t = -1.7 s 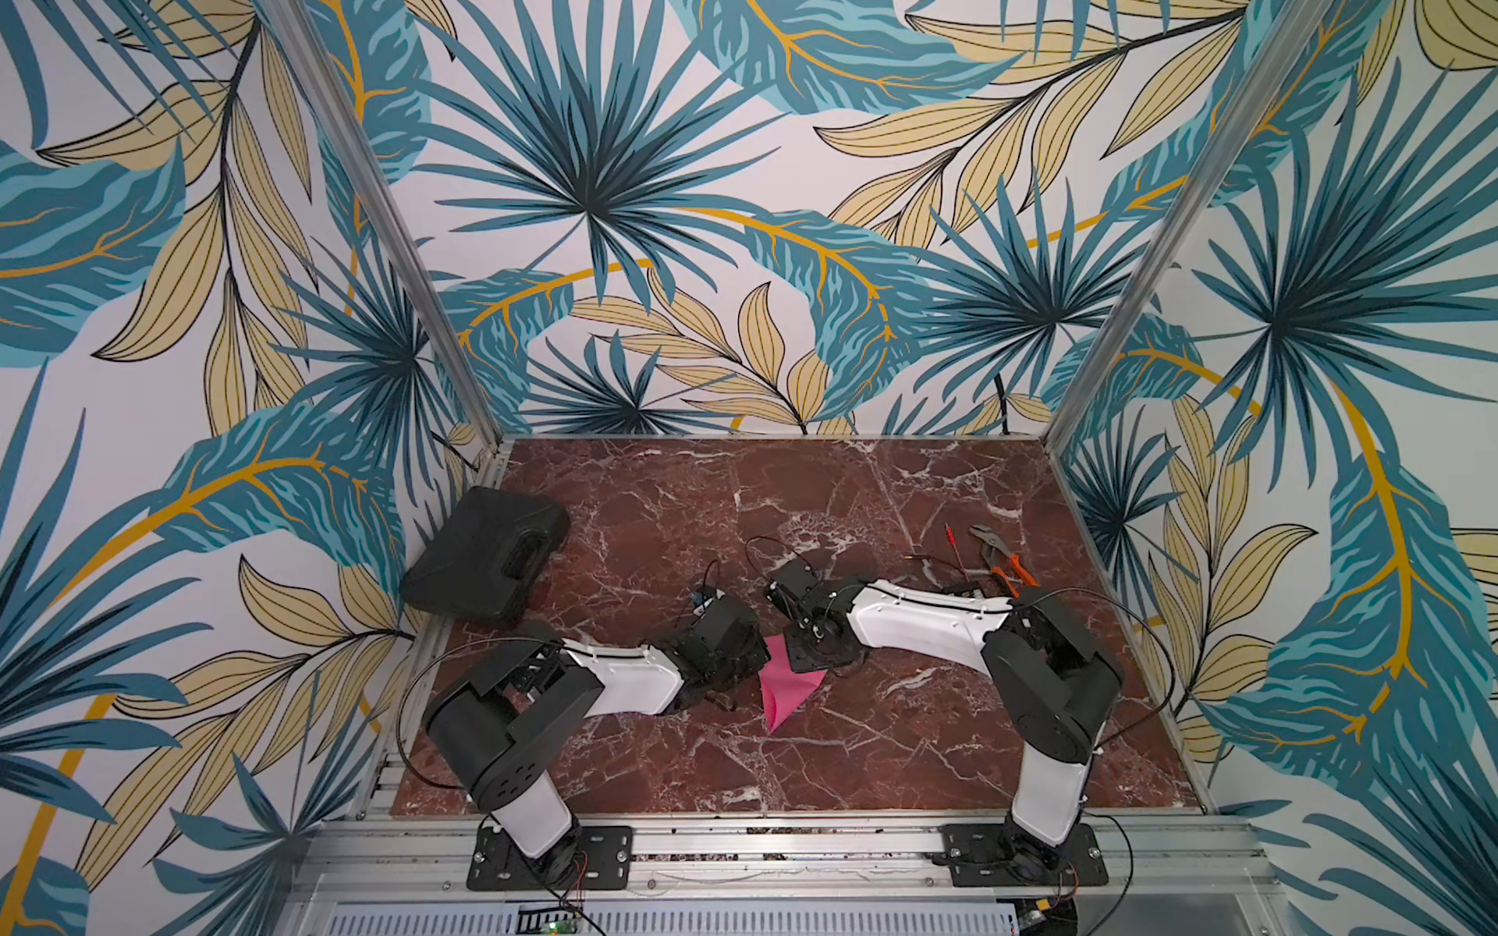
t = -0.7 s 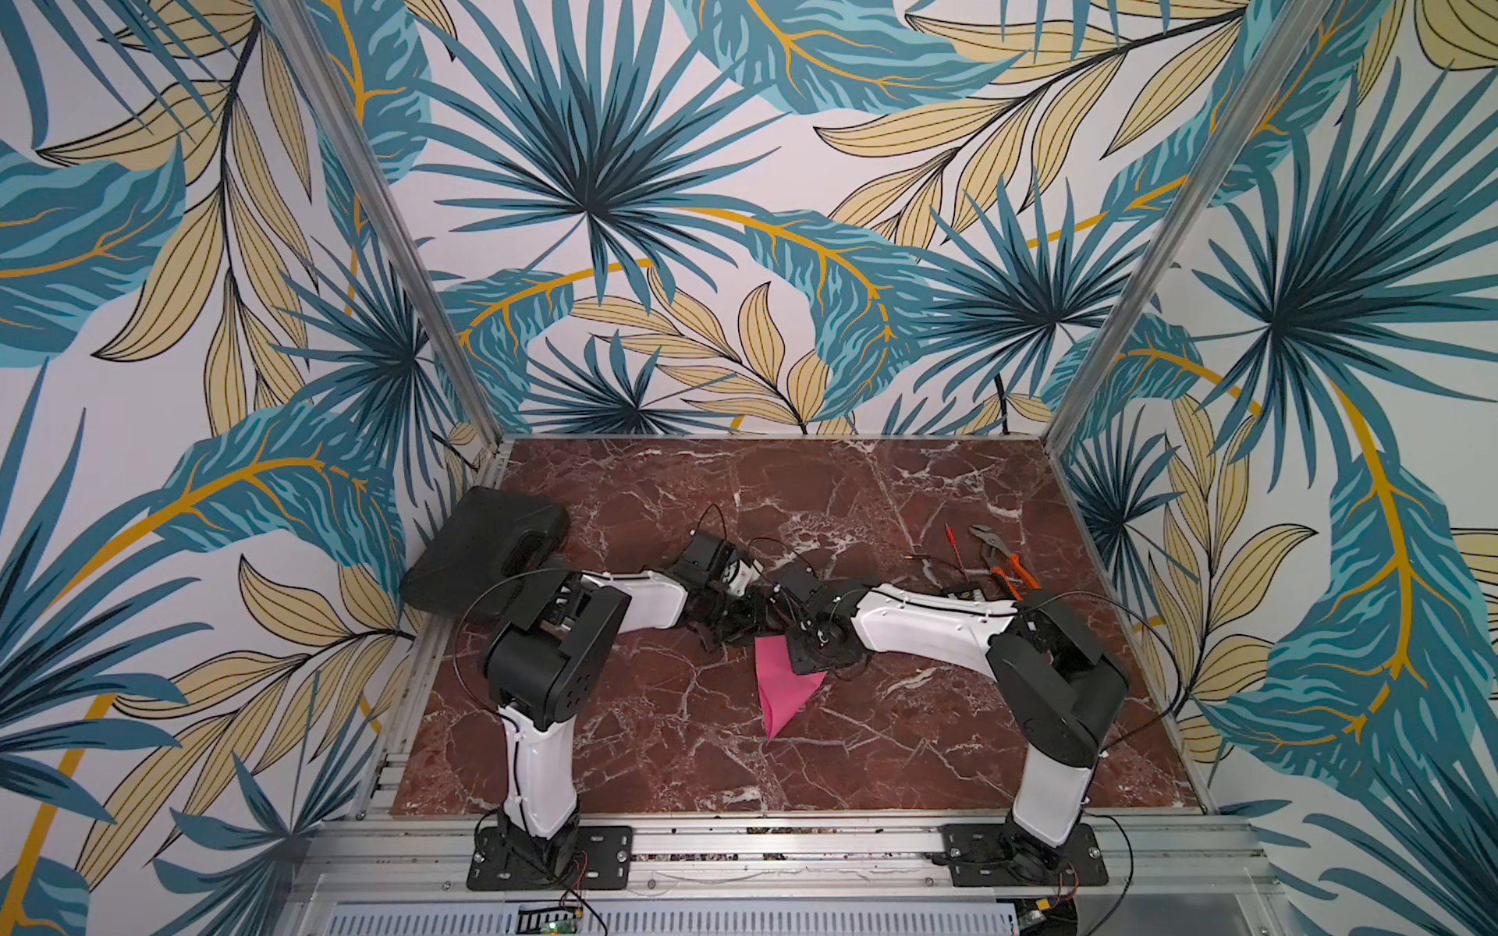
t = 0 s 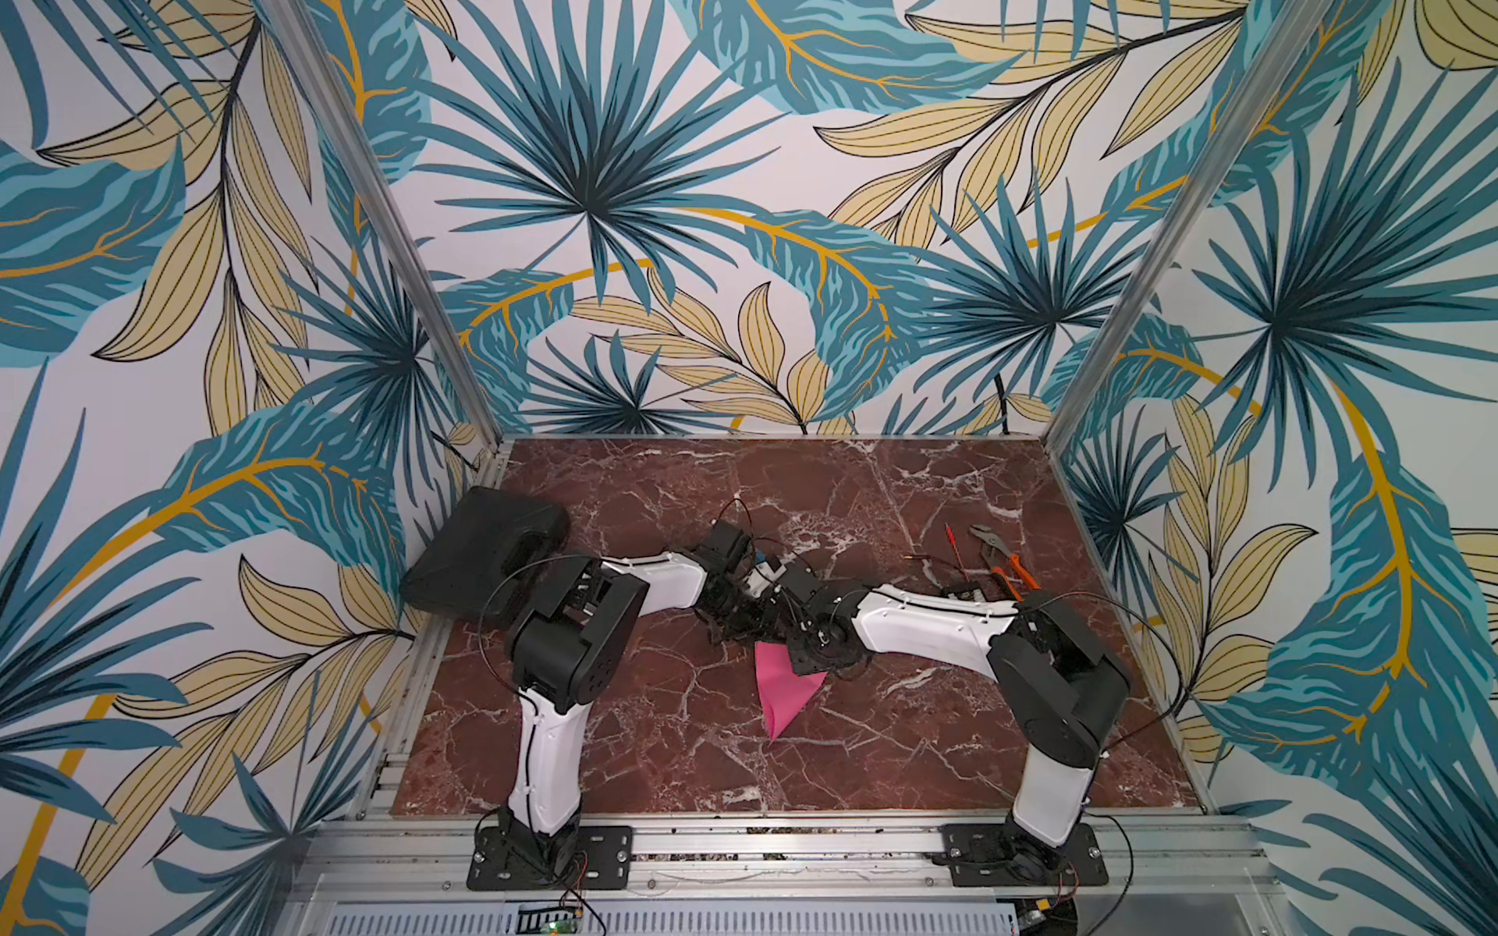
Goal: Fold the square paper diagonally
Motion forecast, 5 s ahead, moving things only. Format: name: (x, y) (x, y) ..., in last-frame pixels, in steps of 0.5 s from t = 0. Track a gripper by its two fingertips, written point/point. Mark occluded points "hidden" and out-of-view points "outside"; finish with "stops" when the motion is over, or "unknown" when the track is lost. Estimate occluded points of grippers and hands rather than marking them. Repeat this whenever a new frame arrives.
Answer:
right gripper: (798, 672)/(791, 655) (798, 658)/(791, 638) (816, 653)/(811, 629) (809, 644)/(803, 624) (793, 646)/(786, 629) (793, 658)/(785, 641) (802, 672)/(795, 656) (812, 689)/(805, 673) (817, 703)/(810, 687) (819, 711)/(812, 695) (825, 717)/(818, 700)

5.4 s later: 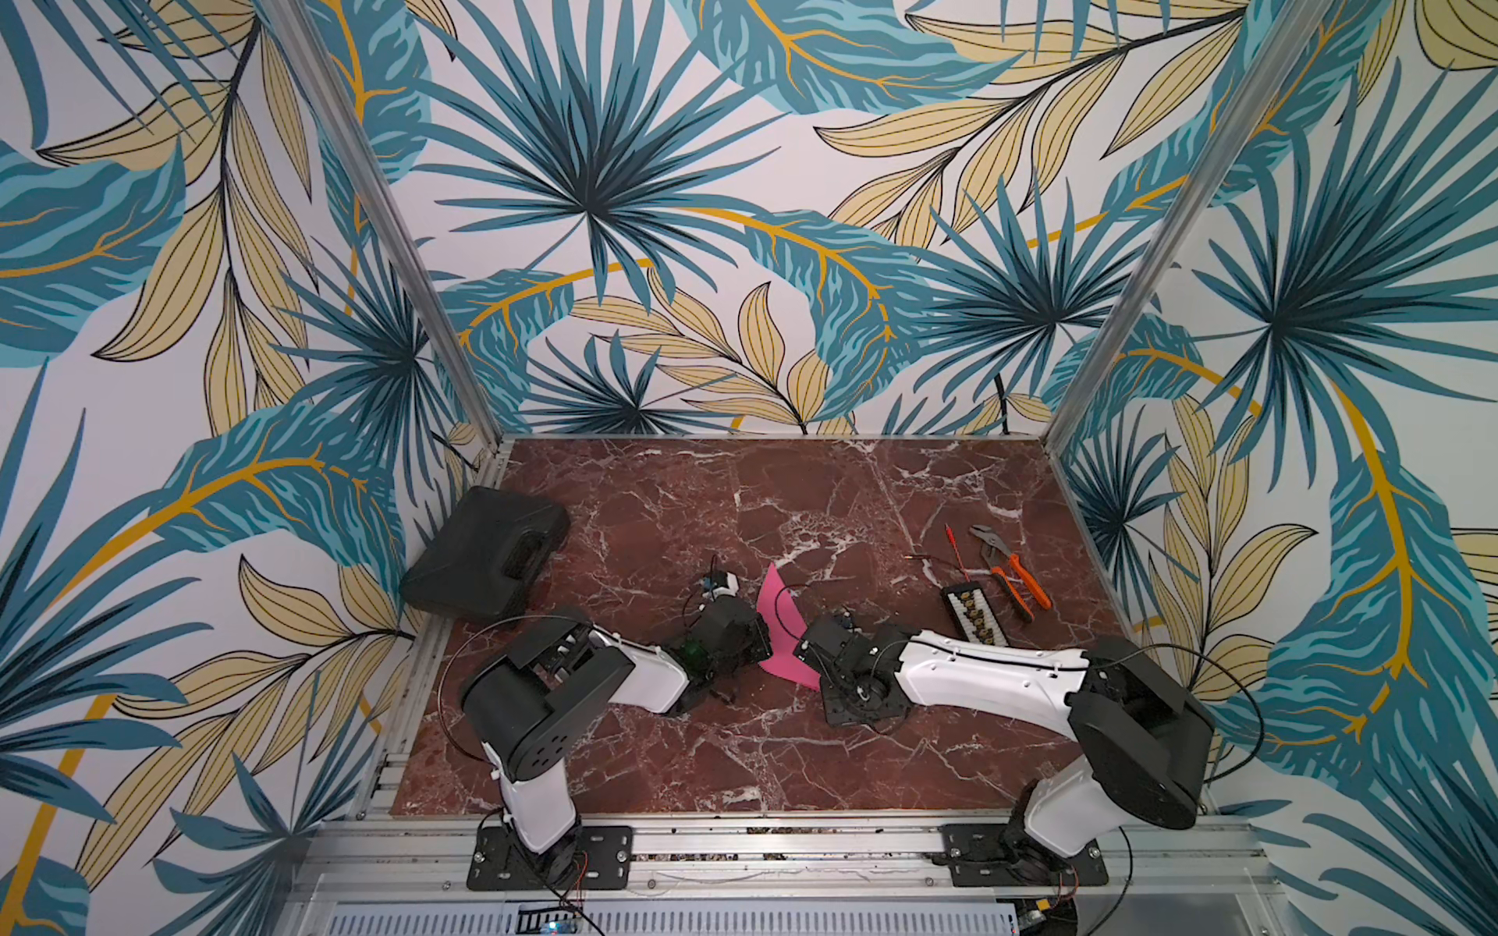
left gripper: (768, 651)/(768, 636) (765, 651)/(765, 636) (765, 651)/(765, 636) (765, 651)/(765, 636) (765, 651)/(765, 636) (764, 651)/(764, 637) (766, 651)/(767, 636) (749, 645)/(750, 627) (695, 638)/(693, 614) (641, 631)/(636, 602) (610, 623)/(603, 590)
right gripper: (833, 718)/(826, 702) (810, 676)/(803, 658) (792, 668)/(785, 652) (804, 680)/(797, 664) (822, 699)/(814, 681) (841, 705)/(835, 685) (877, 671)/(871, 647) (909, 632)/(902, 604) (922, 625)/(916, 600) (935, 619)/(930, 595) (943, 606)/(939, 583)

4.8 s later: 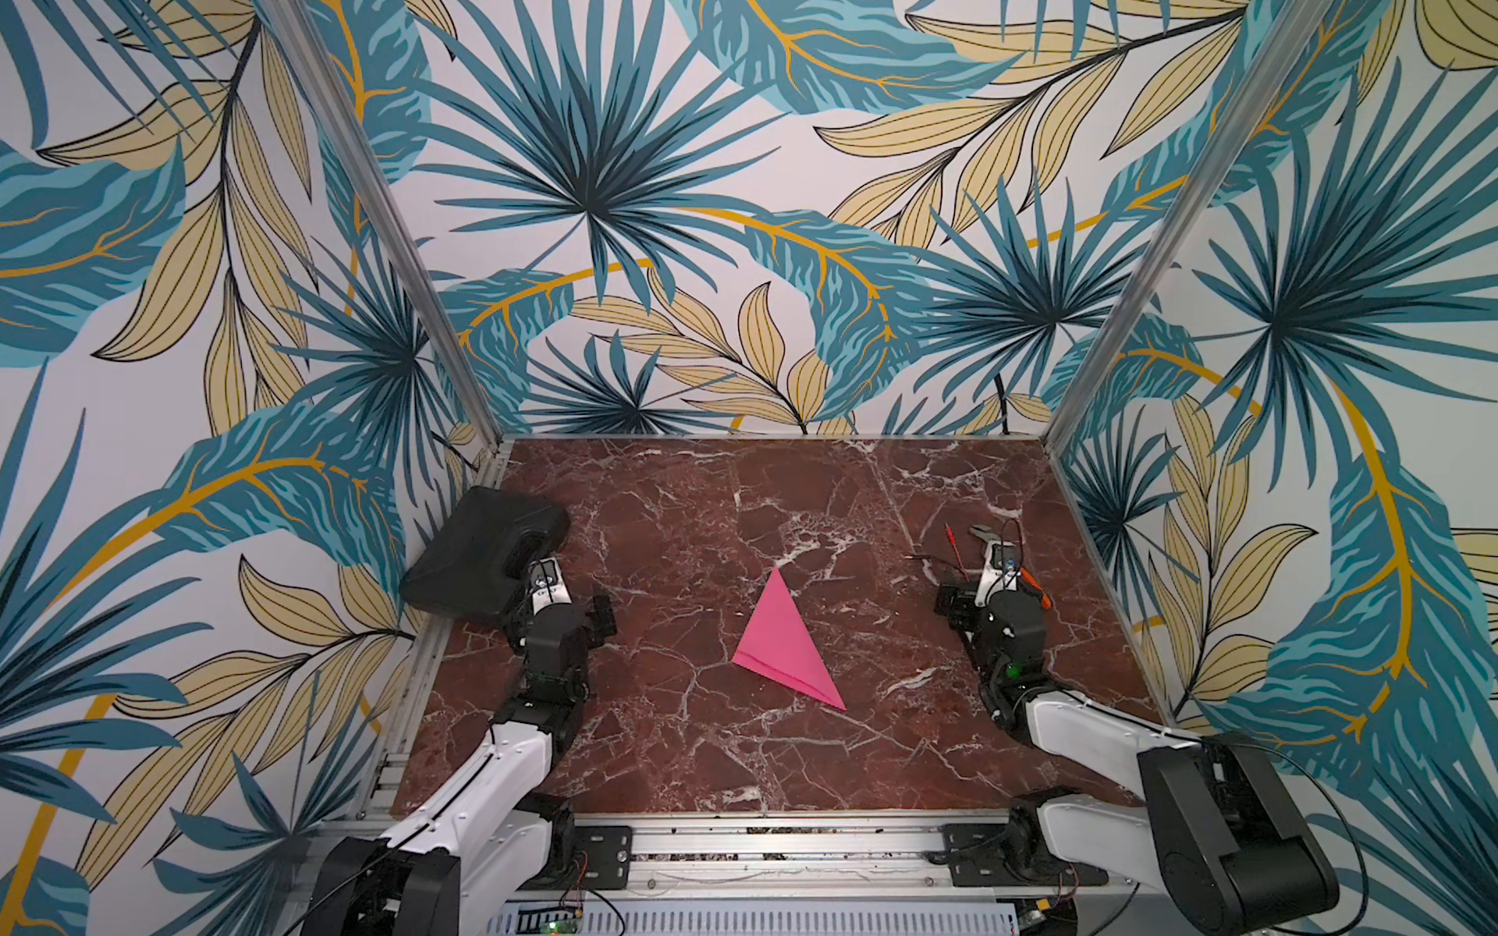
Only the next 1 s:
left gripper: (608, 627)/(602, 594) (612, 617)/(605, 585) (611, 593)/(604, 560)

